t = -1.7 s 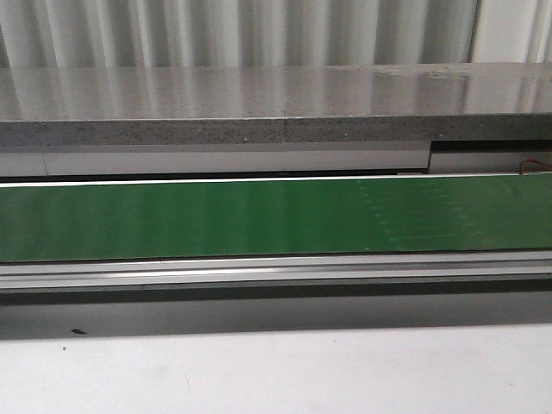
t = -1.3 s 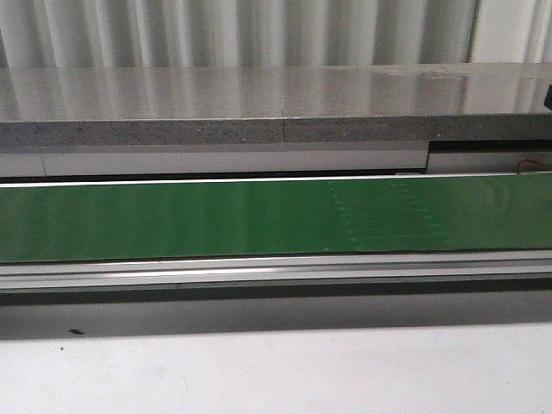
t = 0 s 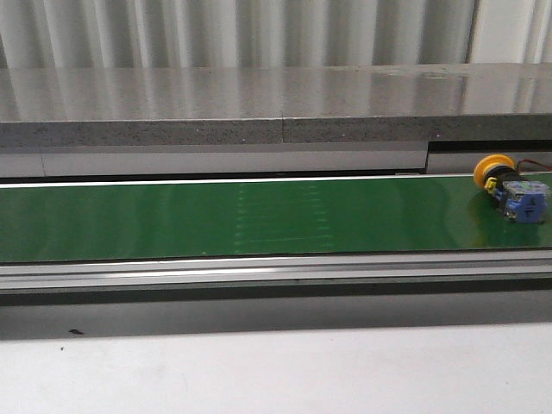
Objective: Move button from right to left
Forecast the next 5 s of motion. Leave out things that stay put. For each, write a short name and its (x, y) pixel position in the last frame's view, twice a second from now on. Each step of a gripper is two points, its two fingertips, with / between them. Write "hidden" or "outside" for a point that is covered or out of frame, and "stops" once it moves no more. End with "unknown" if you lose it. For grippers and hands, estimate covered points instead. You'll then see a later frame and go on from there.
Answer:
push button with yellow cap: (512, 189) (474, 191) (435, 191) (397, 193) (358, 193) (318, 194) (277, 195) (237, 197) (155, 172) (68, 145) (0, 124)
robot's left gripper: outside outside outside outside outside outside (107, 193)/(188, 174) (190, 211)/(264, 195) (177, 236)/(225, 232) (166, 217)/(199, 214) outside

